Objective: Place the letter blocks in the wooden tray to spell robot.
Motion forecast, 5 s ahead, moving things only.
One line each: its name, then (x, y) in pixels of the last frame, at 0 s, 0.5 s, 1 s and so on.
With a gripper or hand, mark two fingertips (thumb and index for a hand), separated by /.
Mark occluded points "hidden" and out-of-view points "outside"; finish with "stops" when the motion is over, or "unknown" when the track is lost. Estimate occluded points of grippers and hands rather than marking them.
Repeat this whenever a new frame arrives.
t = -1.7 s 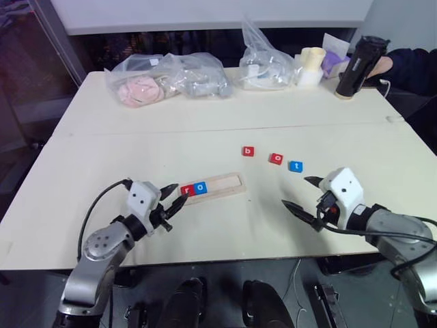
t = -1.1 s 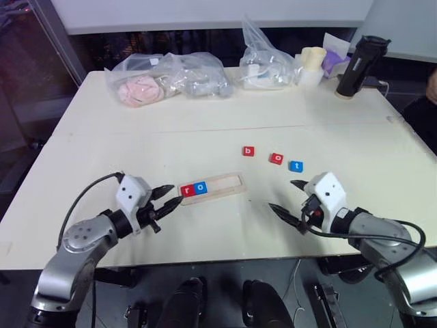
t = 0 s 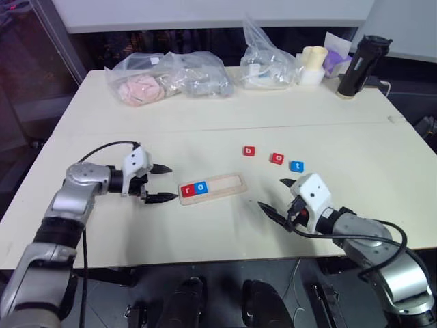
wooden tray: (212, 189) (212, 189) (212, 189) (213, 189) (215, 190) (221, 193) (232, 202) (243, 211) (250, 216) stops
red letter r block: (188, 191) (188, 191) (188, 191) (189, 192) (191, 193) (197, 195) (207, 203) (217, 210) (223, 215) stops
blue letter o block: (201, 188) (200, 188) (200, 188) (202, 189) (204, 190) (210, 193) (221, 201) (231, 209) (238, 214) stops
left gripper: (173, 170)/(179, 195) (181, 175)/(185, 201) (188, 180)/(191, 206) (190, 182)/(192, 207) (191, 183)/(194, 208) (197, 187)/(201, 210) (207, 193)/(210, 218) (218, 200)/(219, 226) (224, 203)/(225, 231) (225, 202)/(225, 232) (209, 201)/(211, 232)
right gripper: (257, 201)/(279, 180) (256, 201)/(278, 180) (255, 202)/(277, 180) (254, 201)/(277, 180) (254, 201)/(276, 179) (255, 200)/(278, 178) (260, 198)/(283, 176) (264, 196)/(288, 175) (266, 195)/(290, 174) (263, 195)/(287, 175) (261, 192)/(285, 171)

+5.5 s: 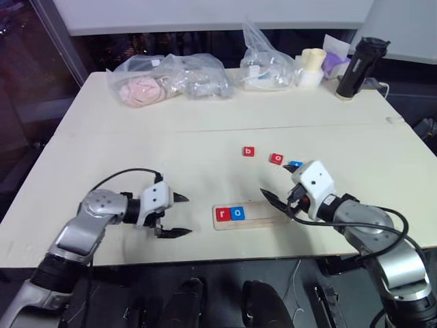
wooden tray: (250, 215) (247, 215) (245, 215) (242, 214) (241, 213) (243, 214) (246, 215) stops
red letter r block: (223, 215) (219, 214) (217, 214) (215, 214) (214, 214) (215, 214) (219, 214) stops
blue letter o block: (238, 213) (234, 213) (231, 213) (229, 212) (228, 212) (230, 212) (233, 213) stops
red letter b block: (249, 151) hidden hidden (236, 150) (251, 152) (281, 170) (304, 200) (306, 207) (305, 208) (304, 209) (292, 208)
blue letter t block: (296, 166) hidden (290, 164) (286, 163) hidden hidden (290, 164) stops
smartphone with cable: (367, 83) (360, 81) (356, 79) (351, 78) (349, 77) (352, 77) (358, 78) stops
left gripper: (190, 200)/(193, 231) (189, 186)/(196, 220) (193, 178)/(203, 215) (190, 180)/(200, 216) (191, 179)/(201, 216) (197, 179)/(205, 217) (202, 181)/(209, 220) stops
right gripper: (259, 188)/(283, 166) (242, 165)/(269, 152) (225, 148)/(255, 145) (228, 149)/(247, 146) (244, 152)/(258, 148) (274, 170)/(288, 166) (296, 199)/(313, 191) (298, 212)/(314, 193) (300, 220)/(307, 195) (300, 217)/(303, 200) (289, 216)/(290, 200)

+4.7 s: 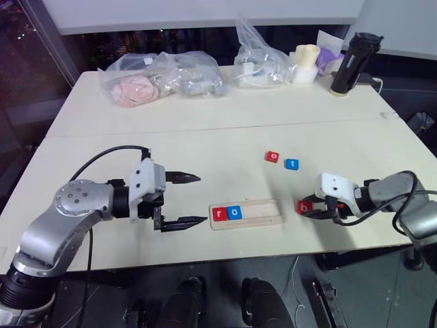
red letter b block: (305, 207) (284, 209) (264, 211) (252, 211) (251, 210) (251, 209) (251, 208) (249, 212) (249, 213) (247, 212) (244, 212)
left gripper: (201, 179)/(208, 218) (201, 181)/(208, 220) (201, 182)/(208, 222) (201, 181)/(209, 221) (202, 179)/(211, 217) (202, 176)/(213, 214) (203, 176)/(214, 213) (203, 176)/(214, 214) (205, 175)/(216, 213) stops
right gripper: (301, 215)/(302, 200) (281, 216)/(281, 201) (261, 218)/(260, 203) (249, 219)/(249, 202) (249, 223)/(248, 200) (249, 226)/(246, 197) (242, 189)/(247, 161) (242, 200)/(246, 172) (250, 168)/(265, 147) (258, 156)/(284, 148) (262, 154)/(280, 151)

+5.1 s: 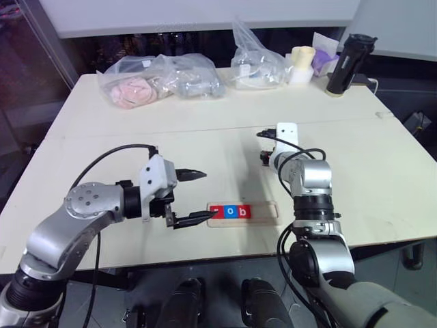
red letter o block: (270, 156) (271, 151) (305, 191) (308, 207) (310, 208) (310, 208) (295, 204) (271, 203) (266, 210) stops
smartphone with cable: (356, 79) (357, 78) (356, 77) (359, 77) (362, 78) (361, 77) (361, 78) (364, 79) stops
left gripper: (208, 175)/(218, 212) (202, 176)/(210, 214) (203, 179)/(207, 218) (205, 182)/(207, 220) stops
right gripper: (262, 154)/(278, 152) (262, 153)/(279, 148) (297, 193)/(312, 187) (298, 208)/(316, 196) (299, 213)/(314, 189) (305, 220)/(309, 196) (292, 212)/(295, 197) (269, 212)/(271, 196) (265, 219)/(266, 203) stops

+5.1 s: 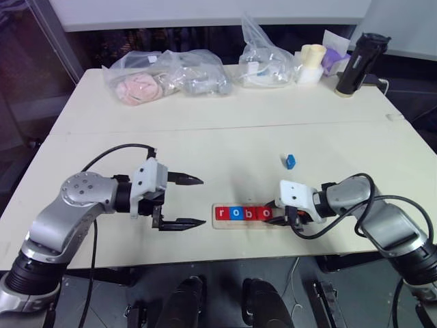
red letter o block: (264, 213) (264, 213) (264, 212) (263, 211) (262, 210) (261, 210) stops
blue letter t block: (290, 162) (290, 162) (290, 162) (290, 162) (291, 162) (292, 162) (291, 162) (289, 161) (287, 161) (287, 162) (300, 175)
smartphone with cable: (366, 79) (366, 79) (366, 79) (366, 79) (365, 79) (361, 78) (357, 77) (353, 76) (354, 77) stops
left gripper: (204, 182)/(206, 221) (204, 182)/(206, 221) (205, 182)/(207, 221) (205, 181)/(208, 221) (206, 182)/(209, 221) (208, 181)/(211, 221) (209, 180)/(211, 220) (209, 180)/(212, 220) (210, 180)/(212, 219) stops
right gripper: (264, 221)/(264, 205) (263, 223)/(263, 195) (262, 219)/(264, 188) (262, 202)/(266, 172) (275, 172)/(285, 151) (291, 154)/(308, 140) (287, 155)/(310, 145) (275, 162)/(299, 155) (276, 162)/(295, 156) (279, 163)/(294, 158) (291, 176)/(307, 170)

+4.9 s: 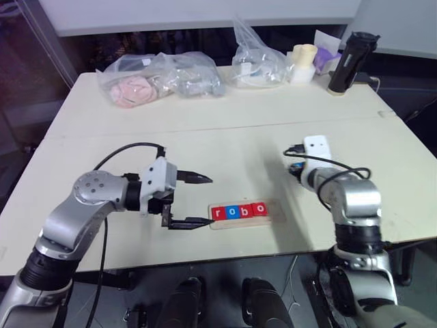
blue letter t block: (298, 167) (309, 206) (308, 212) (310, 213) (310, 213) (288, 200) (284, 205) (279, 210) stops
smartphone with cable: (357, 77) (356, 76) (355, 76) (358, 77) (358, 77) (365, 80) (392, 88) (419, 96) (415, 96) (417, 95) (413, 95)
right gripper: (289, 169)/(305, 163) (300, 206)/(316, 202) (298, 215)/(317, 202) (304, 228)/(307, 199) (306, 221)/(309, 200) (287, 208)/(289, 192) (283, 213)/(284, 197) (279, 218)/(279, 202) (279, 216)/(279, 200) (277, 217)/(278, 201) (280, 213)/(277, 186)
human hand: outside outside outside (414, 133)/(406, 125) (382, 74)/(365, 64) (369, 75)/(365, 70) (395, 84)/(391, 90) (421, 92)/(417, 109) (423, 94)/(404, 101) (423, 94)/(405, 100) (419, 93)/(407, 103)

